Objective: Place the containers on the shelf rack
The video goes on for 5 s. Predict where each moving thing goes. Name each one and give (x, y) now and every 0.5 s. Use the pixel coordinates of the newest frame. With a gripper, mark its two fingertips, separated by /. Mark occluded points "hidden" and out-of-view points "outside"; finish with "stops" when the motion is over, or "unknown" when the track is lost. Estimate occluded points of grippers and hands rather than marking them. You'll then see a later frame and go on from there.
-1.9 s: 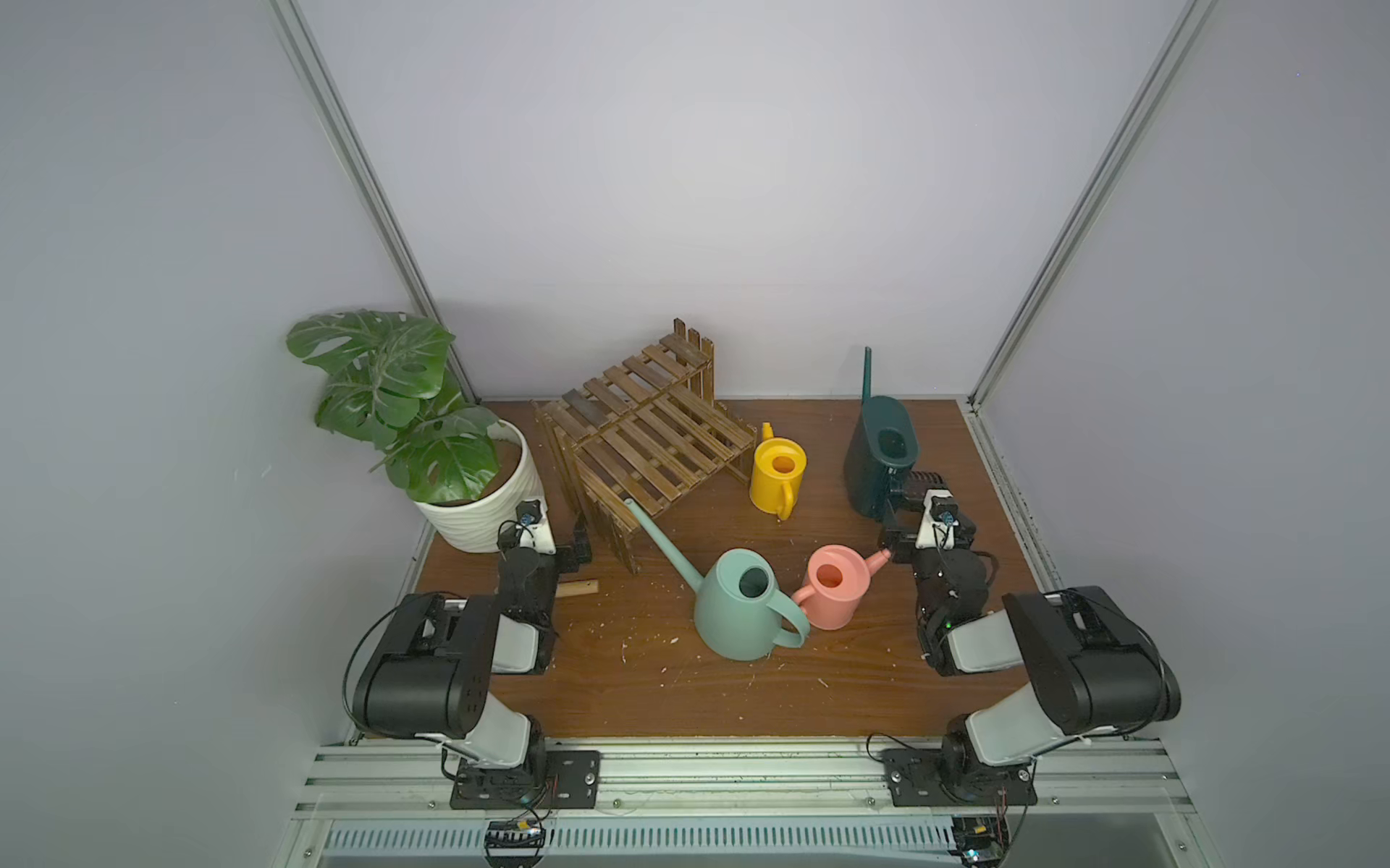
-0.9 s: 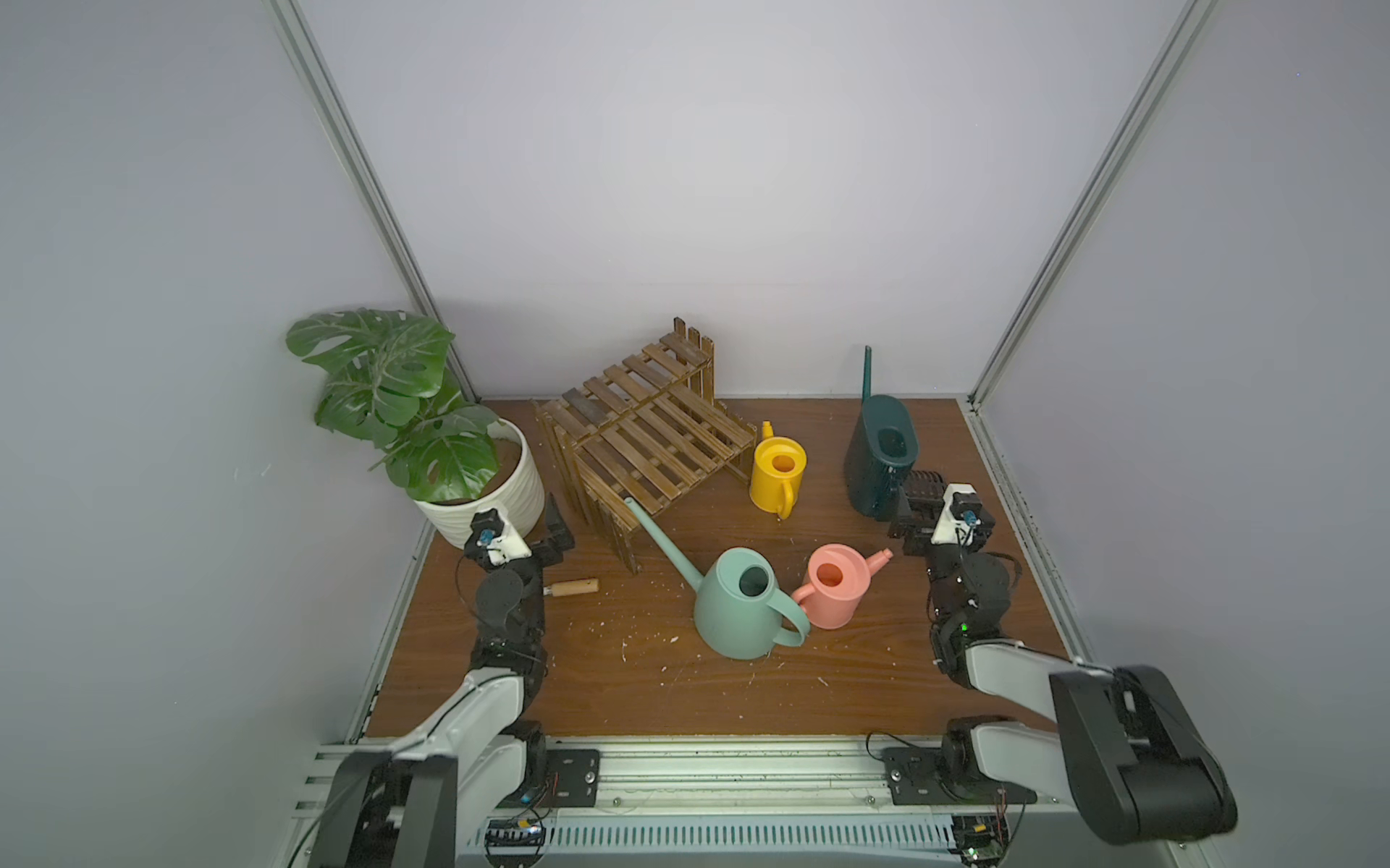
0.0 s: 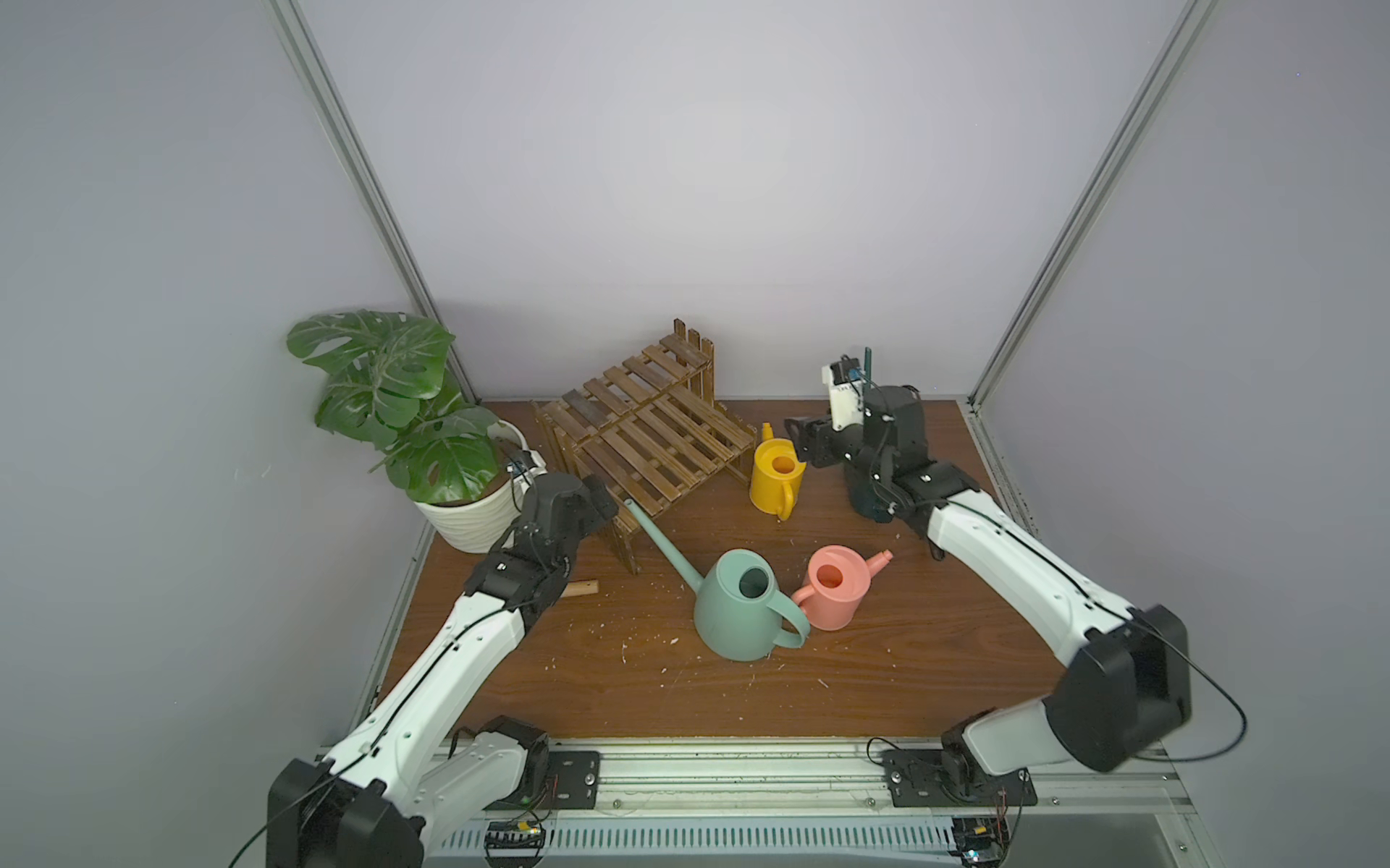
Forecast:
wooden shelf rack: (647, 434) (647, 434) (645, 433) (644, 429) (666, 421) stops
robot's left gripper: (552, 508)/(600, 481) (569, 514)/(609, 492) (586, 497)/(608, 486) (587, 494)/(598, 488) (597, 465)/(606, 462) (606, 450)/(614, 449) (604, 445)/(612, 444) (593, 445)/(615, 441) (588, 439)/(616, 434) (587, 453)/(614, 448) (576, 426)/(614, 419)
robot's right gripper: (789, 420)/(827, 413) (731, 415)/(763, 402) (719, 430)/(744, 418) (725, 441)/(742, 434) (742, 448)/(760, 445) (752, 451)/(770, 450) (750, 454)/(768, 454) (735, 463)/(762, 461) (734, 466)/(775, 457) (766, 553)/(801, 522) (752, 610)/(783, 572)

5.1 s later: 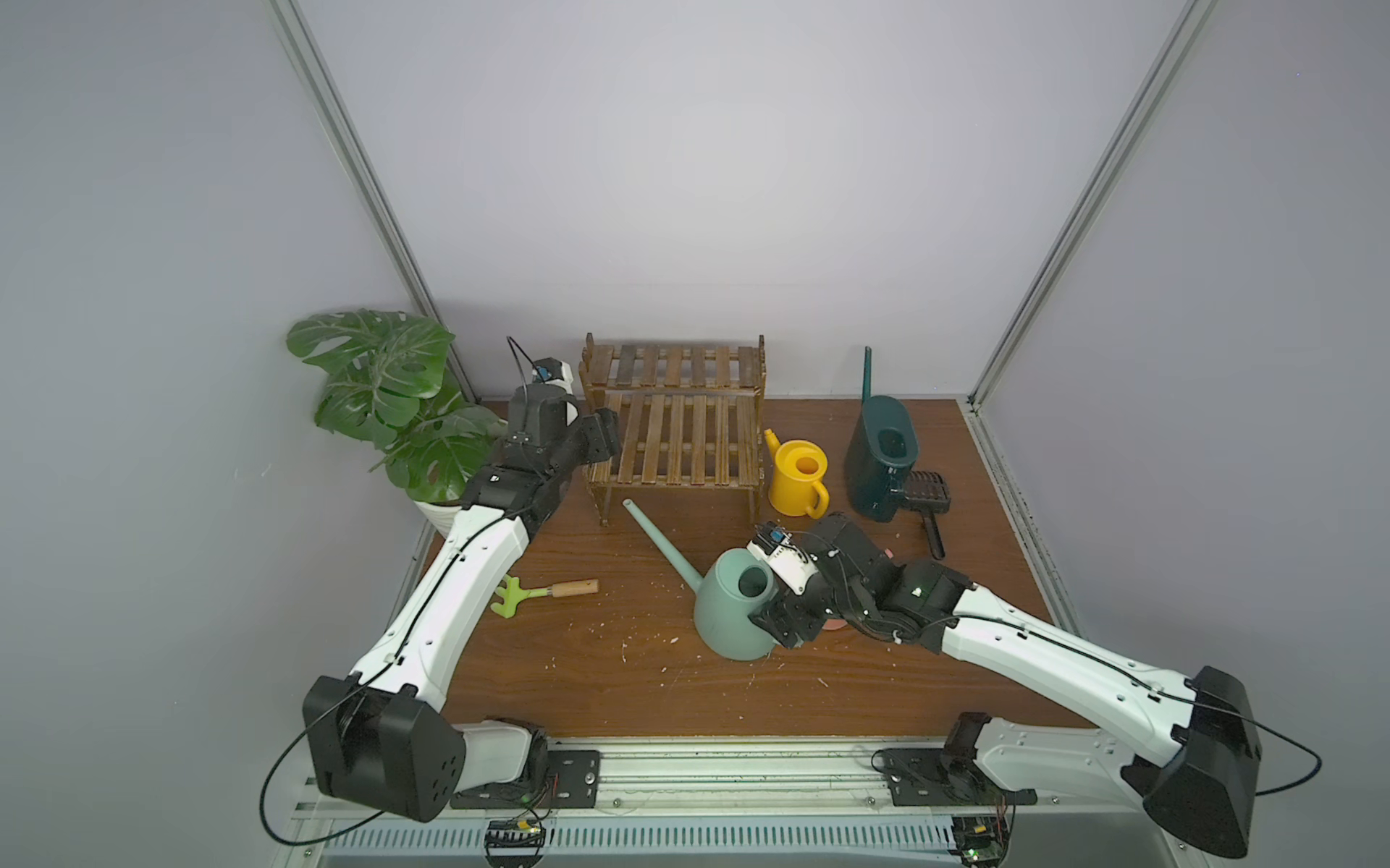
mint green watering can: (736, 599) (716, 597) (690, 595) (672, 595) (660, 601) (660, 601) (660, 601) (660, 601) (660, 601) (663, 596) (671, 592)
robot's left gripper: (577, 424)/(618, 418) (587, 438)/(629, 433) (582, 441)/(624, 435) (577, 450)/(620, 443) (591, 482)/(634, 478) (612, 546)/(657, 548) (627, 610)/(666, 615) (633, 638)/(667, 644) (635, 638)/(659, 643) (637, 638)/(658, 645) (650, 634)/(664, 641)
robot's right gripper: (752, 619)/(783, 581) (734, 639)/(764, 604) (686, 655)/(720, 618) (646, 681)/(677, 640) (639, 683)/(670, 638) (709, 633)/(748, 596) (733, 610)/(775, 581) (735, 604)/(777, 578) (714, 556)/(753, 540) (711, 523)/(746, 513) (747, 518)/(784, 510)

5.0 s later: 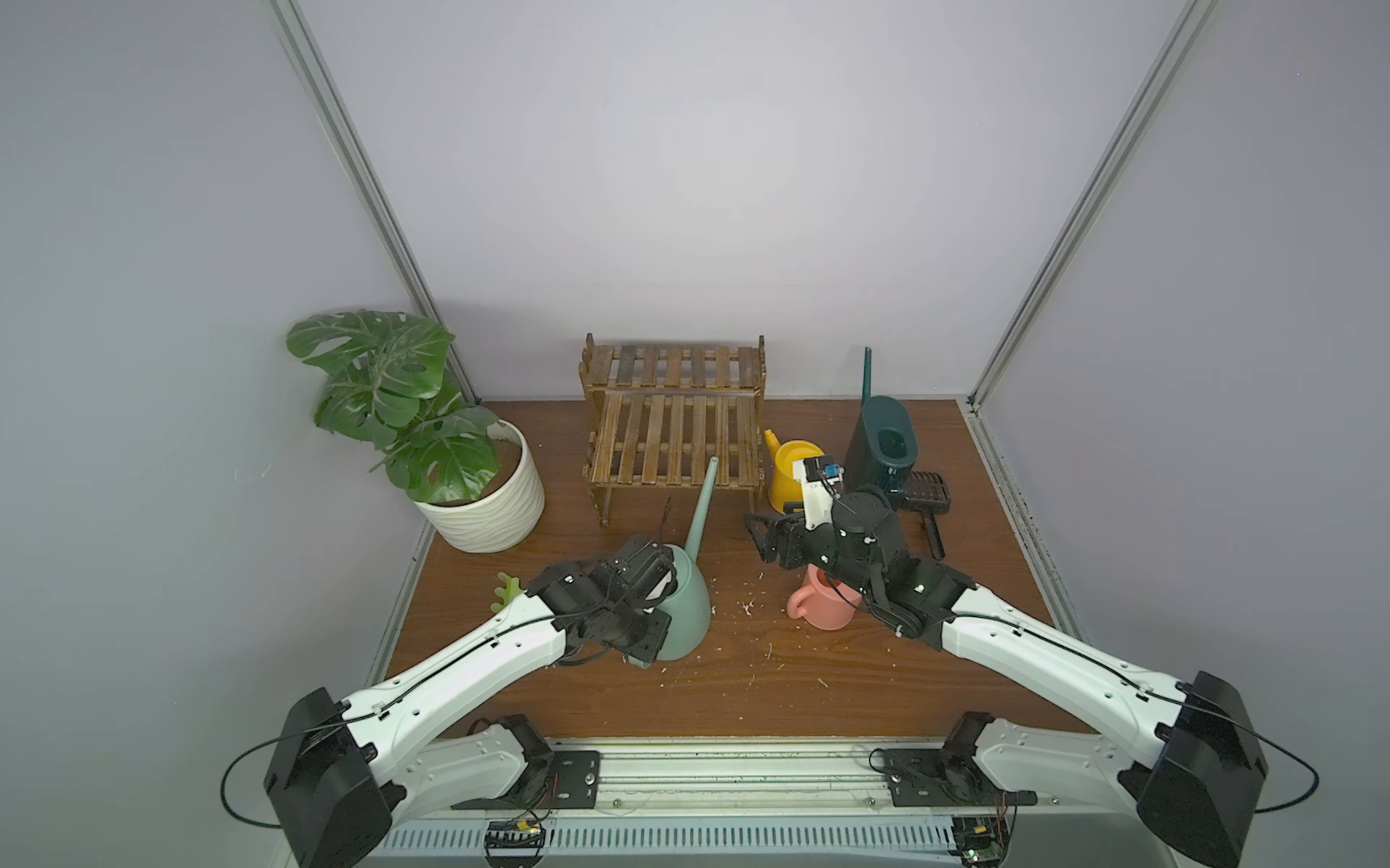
mint green watering can: (671, 592) (675, 582) (663, 565) (671, 537) (668, 464) (644, 370) (623, 328) (619, 321) (618, 334) (618, 348) (624, 351)
robot's left gripper: (649, 634)/(663, 641) (657, 620)/(671, 627) (645, 609)/(660, 614) (647, 593)/(662, 597) (657, 520)/(674, 525) (631, 426)/(647, 427) (615, 376)/(631, 376) (612, 378)/(628, 378) (611, 388)/(626, 388) (608, 405)/(624, 406) (612, 404)/(632, 405)
robot's right gripper: (746, 517)/(783, 510) (756, 518)/(793, 512) (759, 527)/(796, 520) (763, 527)/(801, 520) (760, 487)/(796, 482) (747, 456)/(770, 453) (756, 461)/(768, 460) (763, 465)/(765, 465) (768, 487)/(770, 487) stops

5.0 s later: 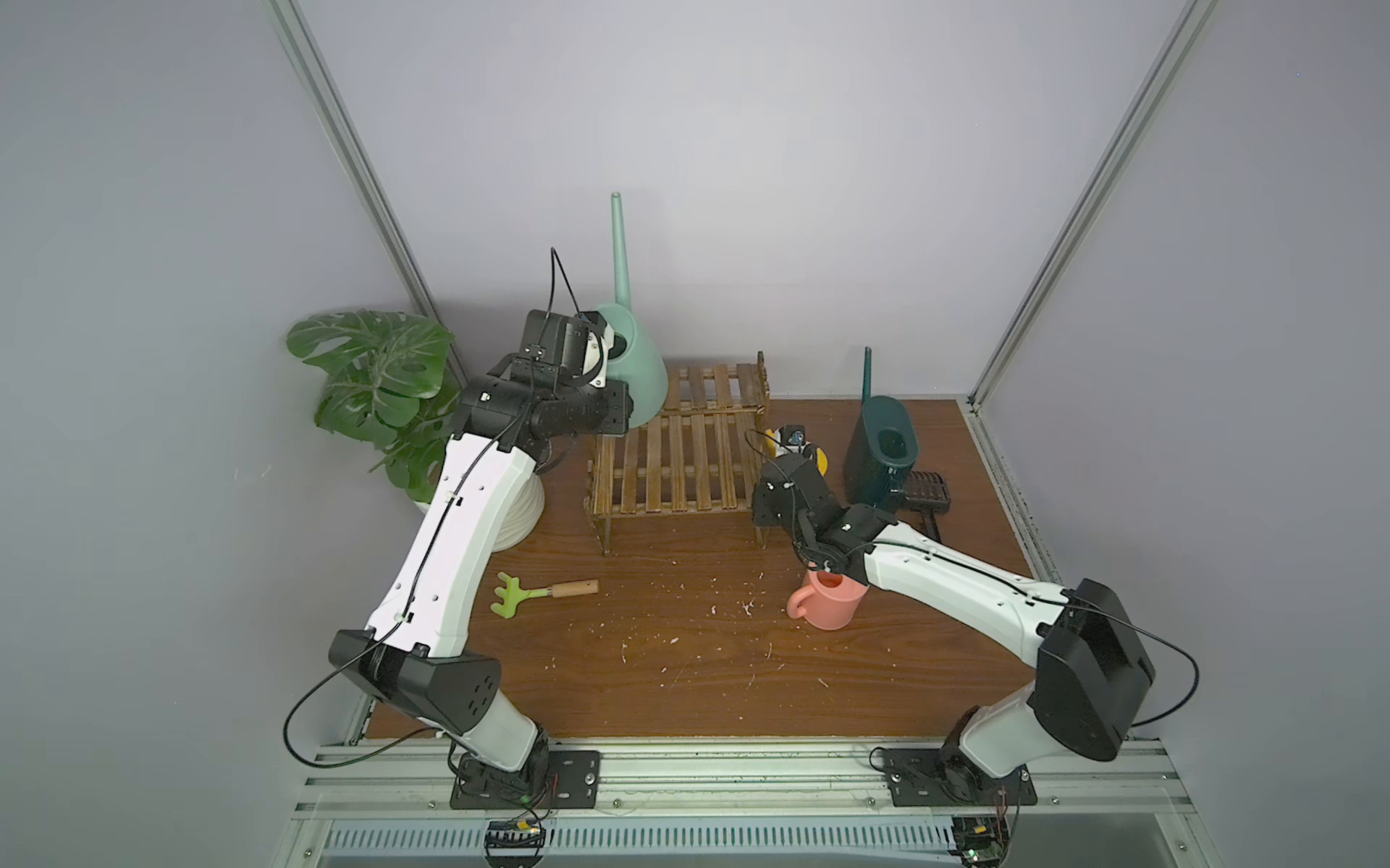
robot's left gripper: (612, 404)/(631, 405) (611, 396)/(634, 397) (616, 398)/(639, 399) (625, 400)/(648, 401) (617, 400)/(651, 402) (578, 420)/(637, 426) (552, 472)/(614, 479) (573, 524)/(628, 529) (597, 540)/(647, 548) (598, 537)/(648, 543) (645, 543)/(684, 565)
robot's right gripper: (763, 482)/(776, 482) (767, 469)/(784, 470) (773, 466)/(792, 467) (772, 468)/(792, 469) (774, 472)/(799, 472) (794, 494)/(831, 493) (811, 531)/(867, 527) (831, 546)/(885, 545) (891, 508)/(942, 516) (878, 478)/(915, 482) (877, 484)/(899, 486)

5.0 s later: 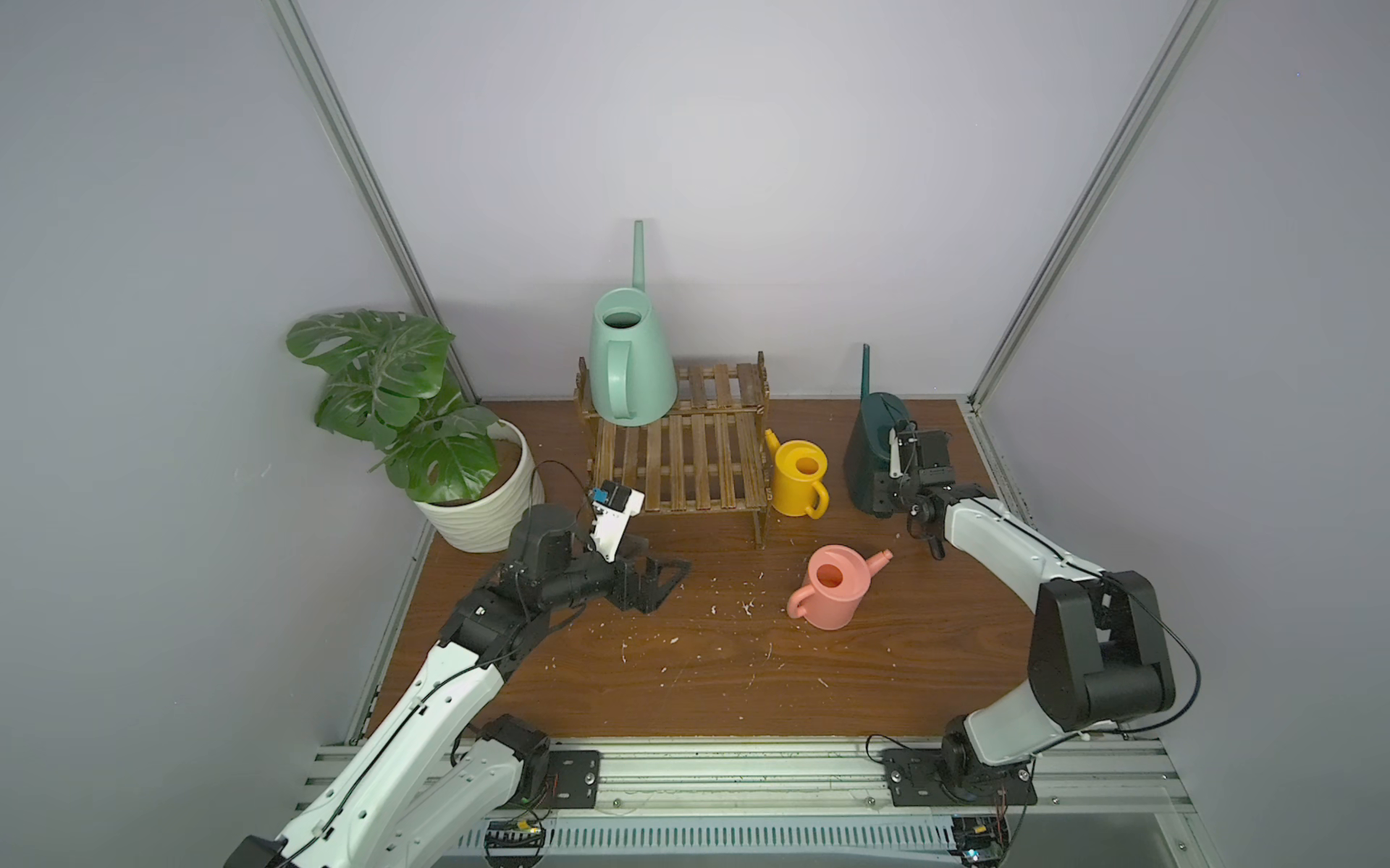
dark teal watering can: (877, 447) (875, 445) (890, 441) (894, 410) (876, 382) (814, 360) (749, 342) (723, 333) (732, 328) (722, 333) (721, 334)
robot's right gripper: (877, 484)/(898, 486) (882, 485)/(892, 486) (895, 484)/(906, 485) (898, 464)/(909, 464) (876, 448)/(889, 449) (828, 427)/(841, 428) (748, 401)/(762, 401) (723, 400)/(736, 400) (731, 394)/(744, 395) (728, 381)/(745, 382) (717, 377)/(741, 379)

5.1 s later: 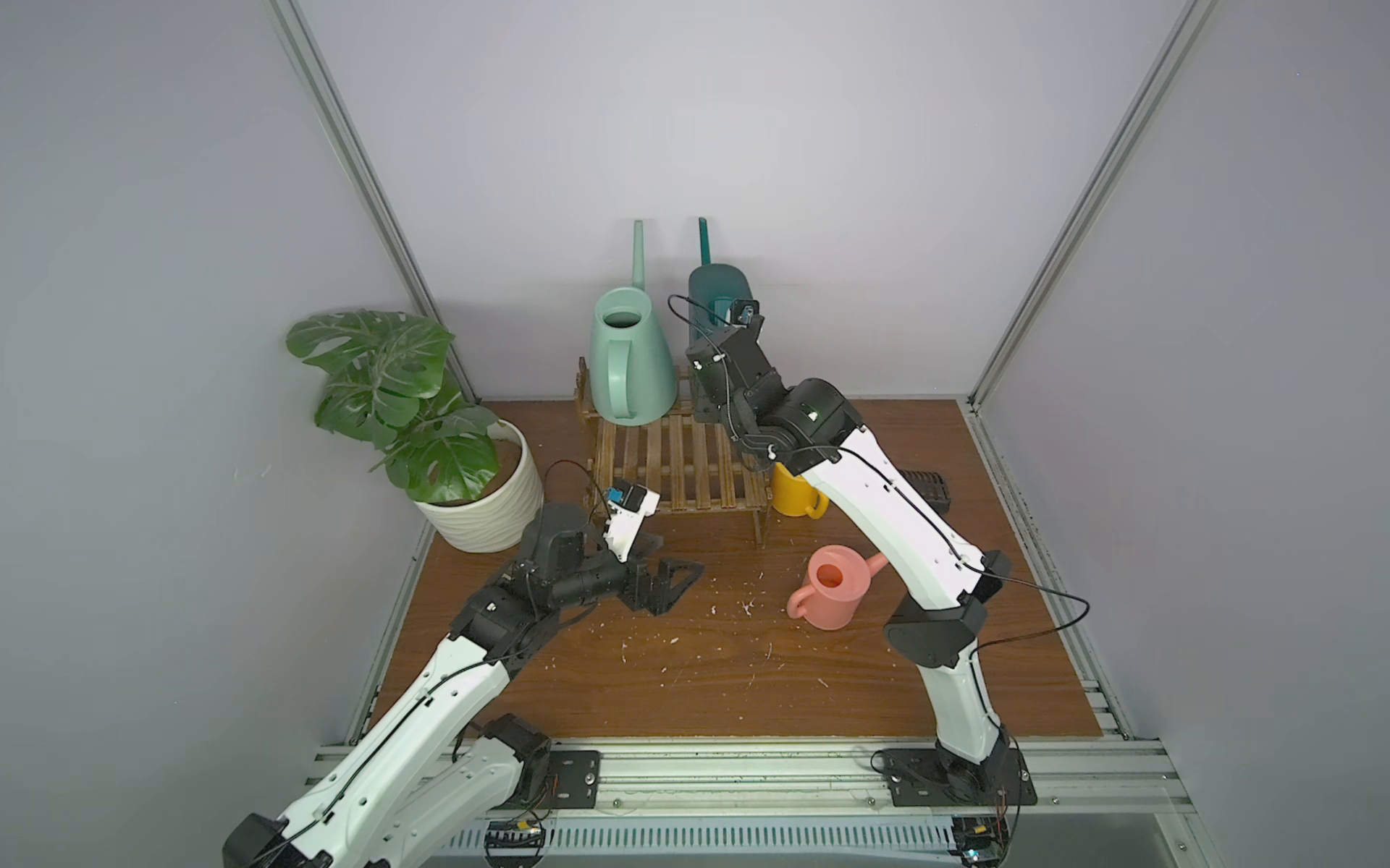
pink watering can: (836, 586) (836, 586) (836, 586) (836, 586) (836, 586) (836, 586) (837, 586) (838, 586) (834, 582) (780, 579) (715, 571)
robot's left gripper: (665, 542)/(702, 570) (665, 542)/(702, 570) (665, 542)/(702, 569) (665, 544)/(702, 571) (702, 573)/(735, 610) (758, 608)/(784, 644) (794, 598)/(813, 625) (808, 599)/(815, 609) (804, 598)/(808, 605) (758, 609)/(764, 616) (683, 594)/(690, 599)
robot's right gripper: (716, 377)/(740, 379) (707, 377)/(738, 379) (700, 390)/(737, 391) (716, 400)/(761, 400) (811, 486)/(877, 482) (868, 521)/(931, 526) (869, 533)/(930, 537) (872, 536)/(933, 539) (877, 534)/(938, 538) (877, 530)/(939, 535) (861, 523)/(921, 523)

